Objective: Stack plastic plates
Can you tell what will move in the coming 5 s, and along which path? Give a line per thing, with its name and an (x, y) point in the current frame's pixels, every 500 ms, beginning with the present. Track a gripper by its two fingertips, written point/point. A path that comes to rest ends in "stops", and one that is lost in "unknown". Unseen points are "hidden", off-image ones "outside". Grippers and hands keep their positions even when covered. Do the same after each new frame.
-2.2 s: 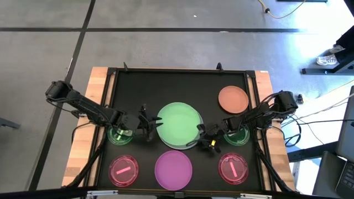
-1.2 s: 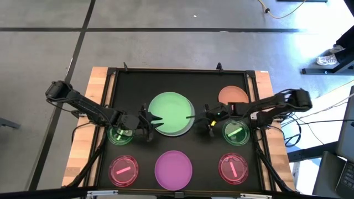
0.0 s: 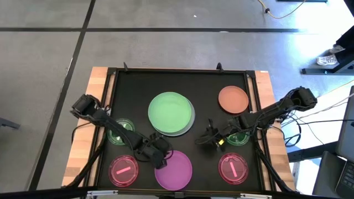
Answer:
purple plate: (174, 170) (174, 171) (173, 151) (172, 130) (172, 117) stops
orange plate: (233, 99) (233, 99) (233, 99) (233, 99) (233, 99) (233, 99) (233, 99) (233, 99) (233, 99) (230, 97) (210, 101)
left gripper: (165, 155)/(160, 160) (161, 161)/(159, 163) (160, 142)/(159, 144) (160, 123)/(158, 125) (160, 112)/(158, 113) (161, 110)/(159, 112) (160, 108)/(160, 112) stops
right gripper: (194, 140)/(196, 143) (194, 140)/(196, 143) (194, 140)/(196, 143) (194, 139)/(196, 142) (194, 135)/(195, 138) (193, 127)/(195, 130) (204, 118)/(207, 118) (216, 109)/(220, 106) (225, 104)/(228, 102) (226, 104)/(228, 102) (212, 110)/(213, 108)

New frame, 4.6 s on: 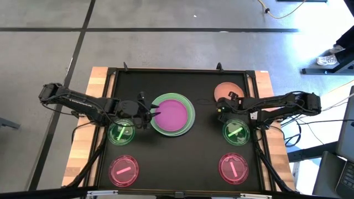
orange plate: (229, 96) (205, 102) (189, 106) (183, 110) (176, 113) (173, 114) stops
small translucent green plate: (121, 132) (121, 132) (121, 132) (121, 132) (121, 132) (121, 132) (121, 132) (121, 132) (123, 128) (135, 118) (159, 116)
left gripper: (159, 106)/(161, 113) (159, 106)/(161, 113) (159, 106)/(161, 113) (158, 107)/(160, 114) (158, 108)/(160, 114) (147, 116)/(148, 122) (133, 128)/(135, 133) (128, 135)/(131, 138) (129, 135)/(130, 137) (133, 127)/(135, 129) (150, 124)/(151, 125)
right gripper: (226, 103)/(227, 102) (208, 111)/(210, 110) (196, 117)/(197, 115) (192, 120)/(193, 117) (188, 123)/(188, 118) (193, 124)/(194, 121) (199, 125)/(201, 123) stops

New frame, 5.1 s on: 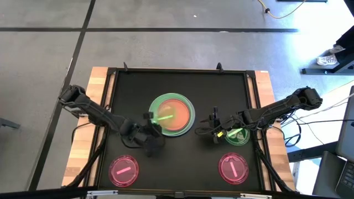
small translucent green plate: (236, 133) (236, 133) (236, 133) (236, 133) (236, 133) (236, 133) (236, 133) (231, 126) (224, 118) (213, 116) (196, 116)
left gripper: (155, 124)/(156, 125) (157, 122)/(158, 123) (159, 120)/(160, 122) (162, 121)/(163, 125) (167, 132)/(171, 136) (168, 134)/(171, 139) (168, 135)/(171, 141) (168, 135)/(171, 141) (168, 135)/(171, 141) (166, 134)/(169, 140) (164, 132)/(165, 137)
right gripper: (199, 122)/(201, 121) (199, 122)/(201, 121) (199, 122)/(201, 121) (200, 122)/(202, 121) (207, 124)/(209, 121) (217, 130)/(219, 126) (226, 136)/(228, 131) (225, 130)/(226, 128) (223, 125)/(224, 124) (215, 124)/(216, 122) (202, 124)/(203, 123)

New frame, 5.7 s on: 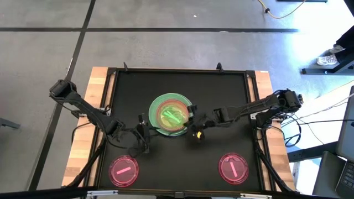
small translucent pink plate: (233, 169) (233, 169) (233, 169) (233, 169) (233, 169) (233, 169) (233, 169) (228, 171) (212, 163) (192, 138) (175, 116)
right gripper: (184, 125)/(185, 123) (183, 122)/(184, 119) (183, 119)/(184, 116) (192, 123)/(193, 118) (217, 142)/(221, 141) (227, 156)/(232, 156) (228, 158)/(232, 157) (227, 159)/(230, 159) (216, 151)/(219, 151) (200, 128)/(202, 129) (188, 108)/(189, 109)

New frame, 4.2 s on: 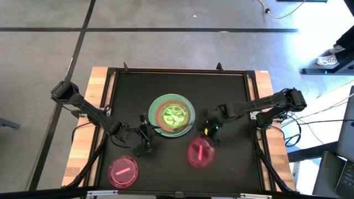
small translucent pink plate: (201, 152) (185, 129) (175, 115) stops
small translucent pink plate: (123, 171) (123, 171) (123, 171) (123, 171) (123, 171) (123, 171) (123, 171) (123, 171) (123, 171) (123, 172) (136, 161)
left gripper: (161, 127)/(161, 133) (161, 127)/(161, 133) (161, 127)/(161, 133) (161, 127)/(161, 133) (161, 130)/(160, 136) (162, 134)/(162, 140) (147, 147)/(143, 152) (136, 154)/(131, 159) (127, 160)/(122, 164) (125, 162)/(123, 164) (134, 153)/(133, 154)
right gripper: (208, 140)/(210, 141) (195, 120)/(197, 121) (187, 108)/(189, 110) (185, 108)/(187, 110) (186, 110)/(190, 113) (194, 126)/(197, 130) (196, 133)/(199, 137) stops

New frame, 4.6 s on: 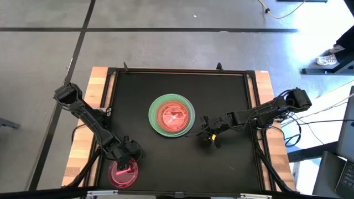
small translucent pink plate: (123, 172) (140, 158) (157, 143) (170, 131) (171, 126) (172, 121) (172, 118) stops
left gripper: (124, 163)/(123, 164) (137, 150)/(135, 151) (149, 138)/(148, 139) (159, 126)/(158, 128) (159, 120)/(157, 123) (160, 113)/(156, 118) (157, 107)/(154, 111) (150, 101)/(148, 104) (144, 104)/(143, 105) (142, 106)/(142, 108) (140, 107)/(140, 108)
right gripper: (196, 133)/(199, 137) (196, 132)/(199, 136) (196, 132)/(199, 136) (196, 131)/(199, 135) (196, 131)/(198, 135) (195, 131)/(198, 135) (197, 124)/(200, 129) (202, 110)/(204, 114) (212, 104)/(213, 105) (221, 102)/(223, 104) (222, 102)/(223, 103)

